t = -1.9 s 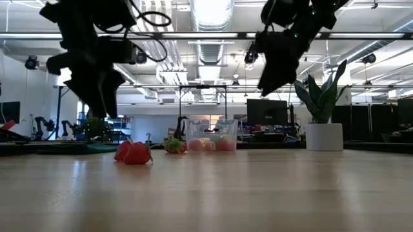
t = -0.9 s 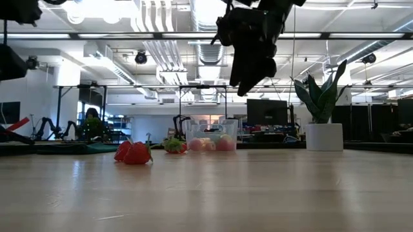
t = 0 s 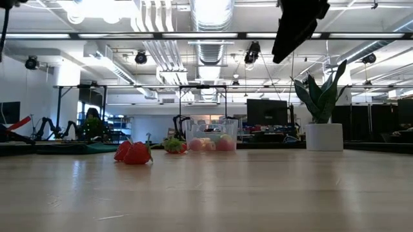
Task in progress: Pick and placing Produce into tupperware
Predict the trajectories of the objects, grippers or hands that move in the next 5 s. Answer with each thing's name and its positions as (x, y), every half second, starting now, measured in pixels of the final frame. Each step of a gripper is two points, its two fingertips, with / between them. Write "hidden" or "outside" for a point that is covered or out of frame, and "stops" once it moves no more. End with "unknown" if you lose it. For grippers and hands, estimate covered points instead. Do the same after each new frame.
robot's left gripper: outside outside outside outside outside outside outside outside (1, 132)/outside (18, 155)/outside (9, 164)/outside
robot's right gripper: (277, 56)/(277, 63) (282, 50)/(282, 57) (282, 49)/(282, 55) (282, 53)/(283, 58) (291, 70)/(291, 72) (293, 73)/(293, 75) (299, 82)/(298, 82) (300, 84)/(299, 83) (304, 84)/(302, 84) (308, 84)/(306, 84) (312, 84)/(309, 84)

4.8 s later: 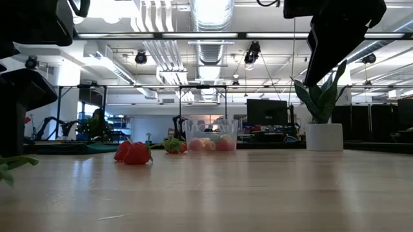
robot's left gripper: (12, 162)/outside outside (14, 178)/outside (10, 180)/outside (4, 182)/outside outside (9, 177)/outside (22, 175)/(2, 171) (14, 144)/outside (1, 162)/outside (8, 171)/outside
robot's right gripper: (311, 84)/(308, 84) (307, 61)/(304, 61) outside/(312, 5) (329, 12)/(312, 41) (315, 29)/(303, 52) (334, 55)/(323, 76) (343, 63)/(330, 83) (348, 66)/(336, 85) stops

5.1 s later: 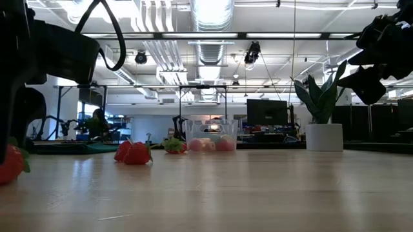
red strawberry with green stem: (5, 162) hidden hidden hidden hidden hidden hidden hidden hidden (192, 79) (196, 110)
robot's left gripper: (10, 171)/outside (21, 173)/(11, 169) (9, 126)/outside outside outside outside outside outside (52, 118)/(39, 115) (191, 86)/(195, 83) (207, 114)/(209, 114)

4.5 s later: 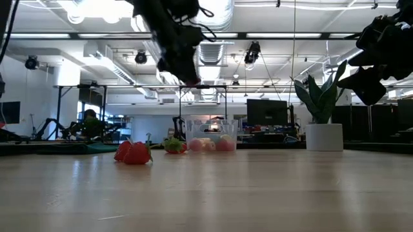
red strawberry with green stem: (192, 79) (196, 110) (201, 136) (204, 139) stops
robot's left gripper: (191, 86)/(195, 83) (207, 114)/(209, 114) (182, 112)/(180, 109) (146, 111)/(132, 106) (135, 140)/(114, 143) (140, 155)/(119, 159) (136, 155)/(126, 157) (191, 101)/(187, 104) (212, 108)/(212, 110) (193, 115)/(196, 119) (172, 72)/(175, 66)

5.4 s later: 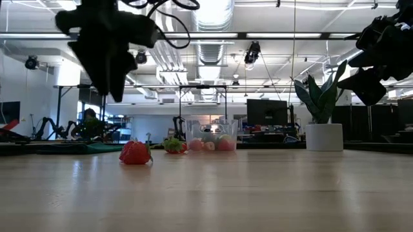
red strawberry with green stem: (130, 151) (130, 151) (134, 151) (134, 152) (135, 152) (147, 150) (171, 131) (204, 96) (211, 121) (213, 137) (213, 138)
red strawberry with green stem: (137, 153) (137, 153) (137, 153) (145, 153) stops
robot's left gripper: (120, 100)/(109, 95) (128, 133)/(118, 134) (132, 145)/(122, 149) (135, 152)/(133, 155) (135, 154)/(133, 158) (145, 152)/(145, 155) (166, 136)/(167, 138) (201, 94)/(204, 93) (204, 109)/(210, 108) (184, 88)/(184, 82) (155, 104)/(146, 96)

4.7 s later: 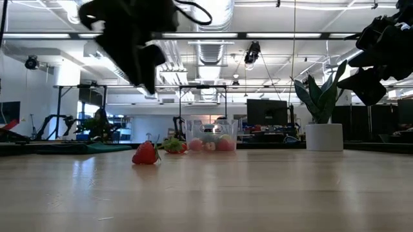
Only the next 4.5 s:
red strawberry with green stem: (146, 153) (146, 153) (146, 153) (146, 153) (146, 154) (154, 146) (196, 97) (208, 124) (208, 133) (208, 133)
robot's left gripper: (154, 92)/(141, 85) (154, 115)/(147, 109) (153, 133)/(149, 134) (153, 147)/(149, 150) (151, 157)/(146, 163) (154, 156)/(151, 159) (206, 92)/(208, 93) (198, 100)/(204, 101) (172, 112)/(175, 110) (168, 126)/(165, 131)

